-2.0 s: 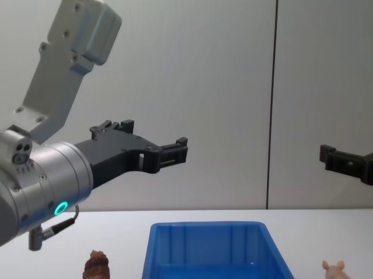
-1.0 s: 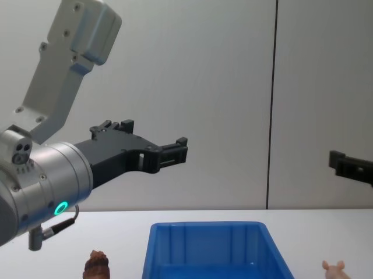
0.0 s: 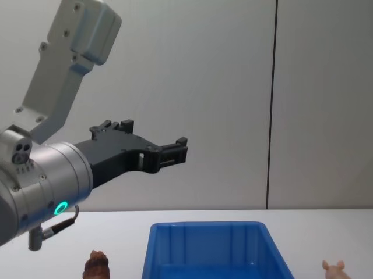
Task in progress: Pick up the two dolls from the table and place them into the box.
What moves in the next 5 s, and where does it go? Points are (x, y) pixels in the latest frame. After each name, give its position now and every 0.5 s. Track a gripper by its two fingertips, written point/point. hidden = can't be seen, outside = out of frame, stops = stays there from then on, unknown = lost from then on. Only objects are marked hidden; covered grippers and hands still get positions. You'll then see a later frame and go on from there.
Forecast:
blue plush toy: hidden hidden hidden hidden hidden hidden (328, 183) (280, 202) hidden hidden hidden
right gripper: outside outside outside outside outside outside (322, 187)/(339, 181) (277, 206)/(291, 198) (233, 231)/(253, 218) (241, 230)/(269, 215) (257, 225)/(294, 209)

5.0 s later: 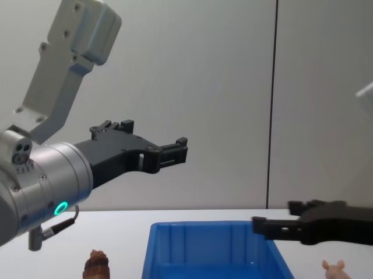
pink toy pig: (339, 278) (339, 278) (339, 278) (339, 278) (339, 278) (336, 272) (311, 240) (280, 203) (254, 240) (245, 275) (246, 276)
right gripper: (257, 225)/(294, 209) (315, 245)/(352, 231) (342, 267)/(372, 253) outside outside (339, 278)/(358, 276) (314, 249)/(333, 245) (283, 212)/(302, 206) (250, 212)/(274, 202) (242, 213)/(276, 200) (277, 205)/(315, 192)

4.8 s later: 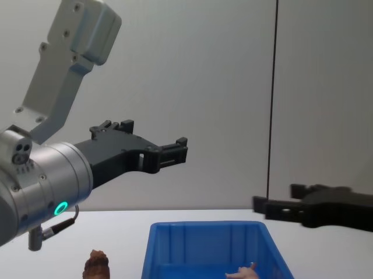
brown toy lion: (96, 274) (96, 274) (96, 274) (96, 274) (96, 274) (96, 274) (94, 274) (91, 274) (108, 239) (129, 207) (165, 202)
left gripper: (183, 149)/(129, 130) (182, 151)/(128, 131) (157, 173)/(100, 155) (131, 216)/(73, 202) (117, 248)/(60, 237) (118, 262)/(67, 253) (116, 272)/(75, 264) (112, 274)/(87, 270) (128, 231)/(105, 226) (149, 193)/(126, 187) (184, 177)/(155, 171)
right gripper: (258, 205)/(295, 192) (307, 205)/(344, 193) (323, 205)/(360, 194) (327, 205)/(363, 193) (329, 205)/(365, 193) stops

